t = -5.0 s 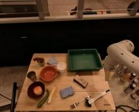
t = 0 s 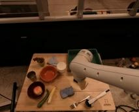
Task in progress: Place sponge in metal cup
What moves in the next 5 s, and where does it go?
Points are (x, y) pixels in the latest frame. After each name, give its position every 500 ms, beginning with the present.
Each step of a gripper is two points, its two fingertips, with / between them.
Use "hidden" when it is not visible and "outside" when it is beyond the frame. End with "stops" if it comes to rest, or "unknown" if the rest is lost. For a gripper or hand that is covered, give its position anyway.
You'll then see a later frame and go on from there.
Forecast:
robot's right gripper: (82, 89)/(72, 74) (79, 90)/(69, 76) (77, 91)/(66, 78) (75, 92)/(65, 79) (74, 93)/(64, 80) (74, 94)/(64, 82) (73, 95)/(63, 83) (73, 95)/(63, 84) (74, 95)/(63, 84) (74, 94)/(64, 84) (74, 94)/(65, 84)

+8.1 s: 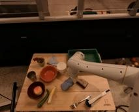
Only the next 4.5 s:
blue sponge: (67, 84) (69, 85) (69, 85) (69, 85) (69, 85) (69, 84) (68, 83) (68, 81) (67, 79) (65, 79)
robot's right gripper: (75, 84)/(65, 77) (72, 80)/(68, 77) (75, 84)/(64, 76) (75, 87)/(64, 77) (72, 89)/(63, 78) (71, 88)/(66, 81) (69, 85)/(68, 84) (68, 83)/(68, 82) (68, 80)/(67, 80) (66, 79)/(65, 79)

